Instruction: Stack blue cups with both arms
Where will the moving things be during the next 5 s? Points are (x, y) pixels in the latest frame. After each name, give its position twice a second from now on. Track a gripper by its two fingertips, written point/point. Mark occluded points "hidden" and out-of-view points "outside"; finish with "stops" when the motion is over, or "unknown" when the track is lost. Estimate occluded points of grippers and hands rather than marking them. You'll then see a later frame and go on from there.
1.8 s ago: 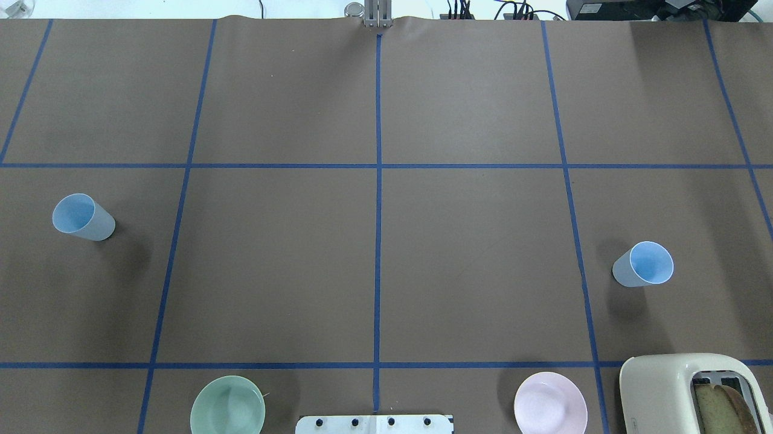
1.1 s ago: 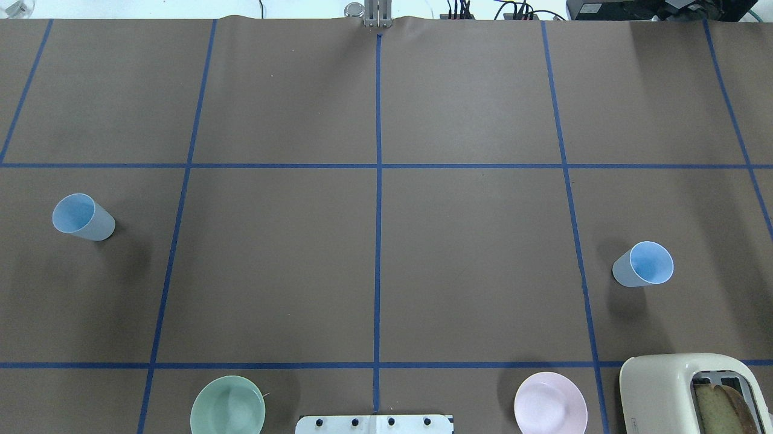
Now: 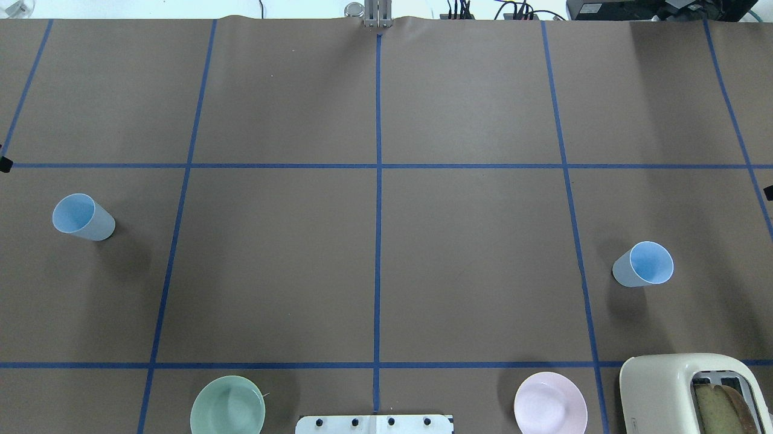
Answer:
light blue cup: (83, 217) (83, 217) (83, 217) (83, 217) (86, 218) (98, 209) (142, 188) (225, 185) (289, 187) (327, 188) (344, 190)
robot's left gripper: outside/(6, 167) (11, 188)/(55, 188) (31, 201)/(70, 202) (44, 212)/(73, 213) (59, 218)/(77, 219) (75, 213)/(76, 213) (123, 189)/(124, 189) (208, 189)/(209, 188) (269, 191)/(270, 191) (308, 192)/(310, 192) (325, 193)/(327, 193)
robot's right gripper: (769, 195)/outside (721, 219)/(762, 214) (707, 223)/(747, 218) (704, 223)/(745, 218) (704, 222)/(745, 218) (701, 224)/(742, 220) (685, 236)/(725, 228) (670, 247)/(709, 237) (658, 259)/(694, 246) (654, 266)/(682, 256) (658, 260)/(662, 259)

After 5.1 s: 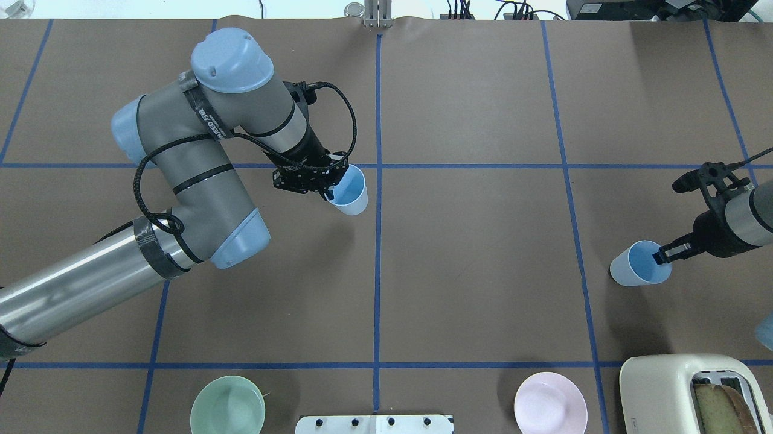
light blue cup: (347, 190) (359, 196) (372, 201) stops
light blue cup: (640, 263) (623, 236) (605, 209) (583, 186) (559, 165) (517, 163) (450, 177) (398, 174) (380, 180) (374, 194) (373, 196)
robot's left gripper: (327, 194)/(329, 193) (341, 199)/(342, 198) (353, 204)/(354, 204) (354, 206)/(358, 205) (346, 205)/(367, 201) (312, 185)/(339, 181) (244, 159)/(274, 156) (168, 152)/(208, 155) (148, 154)/(189, 159) stops
robot's right gripper: (657, 259)/(659, 258) (648, 250)/(650, 249) (625, 207)/(626, 207) (604, 183)/(605, 183) (578, 162)/(580, 161) (535, 161)/(537, 161) (471, 176)/(473, 176) (417, 174)/(419, 174) (400, 176)/(402, 176) (395, 191)/(396, 191) (394, 194)/(396, 194)

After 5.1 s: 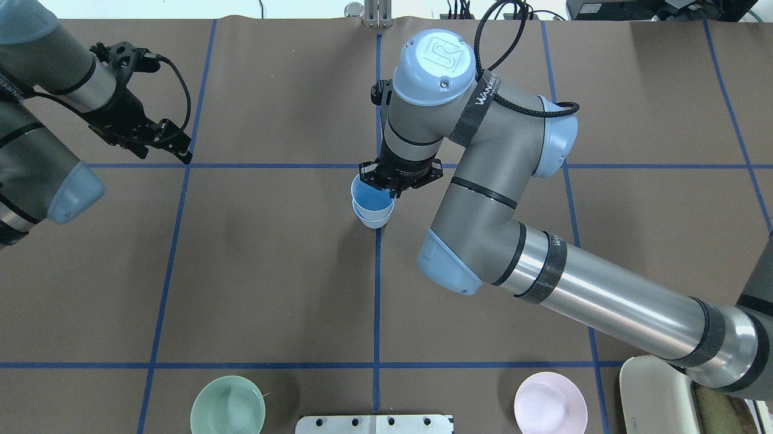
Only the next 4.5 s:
robot's left gripper: (147, 154)/(188, 159) (147, 154)/(187, 159) (147, 154)/(187, 159) (147, 154)/(187, 159) (139, 146)/(180, 151) (92, 121)/(133, 132) outside/(32, 116) outside outside outside
robot's right gripper: (394, 193)/(395, 193) (390, 190)/(392, 189) (393, 185)/(394, 185) (383, 185)/(407, 183) (388, 165)/(437, 164) (471, 113)/(521, 118) (578, 87)/(627, 89) (701, 84)/(753, 84) outside outside

